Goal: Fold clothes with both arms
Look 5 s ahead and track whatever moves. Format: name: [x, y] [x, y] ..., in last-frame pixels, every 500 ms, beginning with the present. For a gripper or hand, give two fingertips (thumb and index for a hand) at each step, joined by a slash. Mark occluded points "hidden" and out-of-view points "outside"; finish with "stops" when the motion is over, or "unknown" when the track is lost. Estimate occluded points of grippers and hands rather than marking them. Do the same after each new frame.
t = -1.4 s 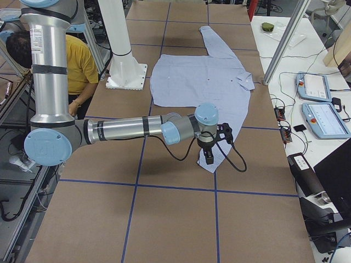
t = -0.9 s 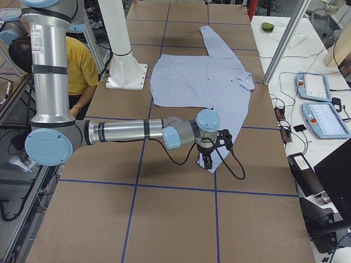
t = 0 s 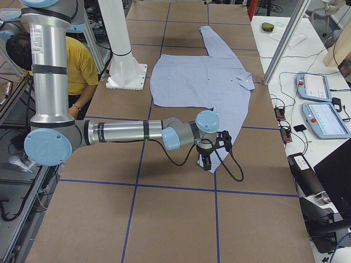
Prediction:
light blue shirt: [206, 88] [206, 88] [206, 88] [206, 88] [206, 88] [206, 88] [206, 88] [206, 87] [205, 86] [205, 82] [204, 80]
hand on the right: [69, 113]/[69, 118] outside outside outside outside outside outside outside outside [63, 110]/[64, 117] [62, 109]/[64, 115]
robot's right gripper: [202, 150]/[206, 167] [204, 144]/[203, 161] [210, 140]/[203, 154] [207, 146]/[199, 158] [204, 152]/[198, 162] [203, 155]/[198, 163] [203, 157]/[199, 163] [202, 156]/[202, 156] [210, 133]/[210, 133] [220, 93]/[220, 93] [221, 69]/[221, 69]

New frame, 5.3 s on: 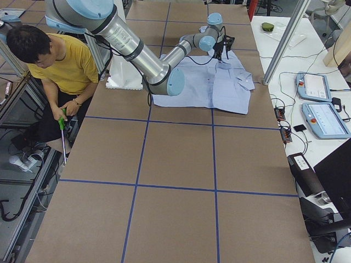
robot's left gripper: [210, 1]/[206, 5] [210, 1]/[206, 5] [210, 2]/[206, 6] [209, 9]/[207, 12] [204, 16]/[205, 19] [201, 20]/[202, 22] [201, 21]/[203, 24] [205, 24]/[206, 26] [204, 26]/[205, 29] [204, 28]/[205, 30] [212, 30]/[212, 30]
robot's right gripper: [220, 60]/[220, 61] [217, 58]/[217, 58] [214, 54]/[213, 57] [215, 45]/[209, 55] [219, 49]/[212, 60] [223, 57]/[216, 68] stops

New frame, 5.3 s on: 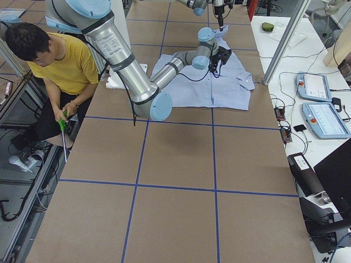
green-handled stick tool: [64, 135] [64, 134] [63, 136] [61, 139] [60, 137] [59, 130] [58, 124] stops
hand on the left: [66, 118]/[63, 123] [66, 120]/[63, 125] [65, 121]/[62, 126] [65, 121]/[61, 126] [65, 121]/[62, 126] [66, 121]/[63, 126] [67, 120]/[64, 126] [66, 120]/[64, 125] [61, 115]/[58, 121] [56, 110]/[52, 117] [58, 109]/[55, 115]
robot's left gripper: [221, 32]/[221, 32] [221, 47]/[221, 47] [215, 63]/[215, 63] [212, 73]/[213, 73] [211, 73]/[214, 74] [204, 60]/[209, 60] [197, 51]/[201, 50] stops
robot's right gripper: [223, 61]/[216, 72] [229, 75]/[222, 87] [230, 89]/[223, 103] [228, 94]/[221, 107] [228, 94]/[221, 107] [214, 83]/[207, 95] [185, 82]/[177, 91] [169, 91]/[160, 99] [166, 95]/[158, 103] [163, 98]/[155, 105] [161, 99]/[154, 105]

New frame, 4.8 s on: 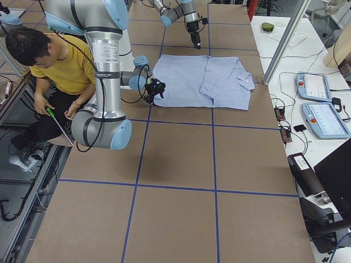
hand on the left: [53, 108]/[49, 115] [63, 111]/[61, 116] [67, 111]/[65, 115] [65, 108]/[64, 112] [64, 105]/[63, 109] stops
hand on the right: [65, 112]/[67, 117] [68, 112]/[68, 116] [69, 110]/[68, 115] [69, 107]/[68, 112] [69, 105]/[68, 109] stops
robot's left gripper: [196, 49]/[199, 50] [196, 49]/[199, 50] [196, 49]/[199, 50] [189, 50]/[193, 52] [173, 50]/[176, 53] [165, 52]/[167, 56] [163, 53]/[165, 57] [163, 54]/[165, 57] stops

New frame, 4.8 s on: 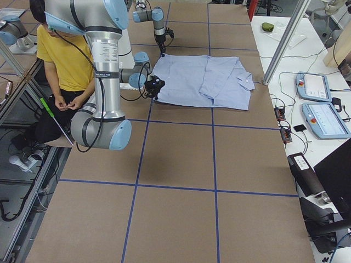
light blue shirt: [200, 82] [200, 80] [200, 79] [205, 78] [211, 77] [215, 78] [218, 80] [220, 80] stops
robot's left gripper: [163, 56]/[164, 57] [163, 54]/[163, 54] [160, 48]/[160, 48] [164, 44]/[164, 44] [181, 32]/[181, 32] [190, 30]/[190, 30] [204, 33]/[204, 33] [210, 37]/[211, 37] [219, 45]/[219, 45] [224, 48]/[224, 48] [227, 50]/[227, 50]
robot's right gripper: [157, 100]/[157, 100] [157, 99]/[157, 99] [158, 95]/[157, 95] [166, 83]/[166, 83] [182, 73]/[182, 74] [196, 68]/[196, 69] [212, 74]/[212, 74] [221, 79]/[221, 79] [229, 86]/[229, 86] [235, 89]/[235, 89] [239, 94]/[239, 94]

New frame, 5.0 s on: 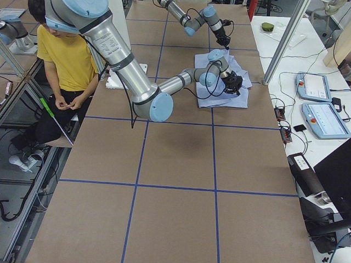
light blue shirt: [222, 81] [222, 81] [222, 82] [222, 82] [222, 82] [222, 82] [222, 82] [222, 82] [222, 82] [220, 81] [202, 84]
hand on the left: [67, 105]/[66, 108] [67, 105]/[66, 108] [67, 105]/[66, 108] [60, 85]/[58, 88] [52, 57]/[46, 58] [47, 40]/[39, 41] [49, 47]/[42, 48] [58, 75]/[54, 77] [67, 103]/[66, 107] [66, 106]/[65, 110] [66, 105]/[65, 109]
robot's left gripper: [228, 50]/[228, 50] [231, 51]/[232, 52] [232, 50]/[234, 50] [233, 46]/[236, 46] [230, 41]/[232, 41] [229, 40]/[232, 40] stops
robot's right gripper: [239, 95]/[239, 95] [242, 98]/[241, 99] [245, 104]/[242, 105] [243, 99]/[240, 101] [219, 93]/[214, 98] [208, 98]/[202, 103] [205, 102]/[199, 107] [204, 103]/[198, 107] [202, 104]/[198, 107] [199, 103]/[199, 103] [176, 90]/[176, 90]

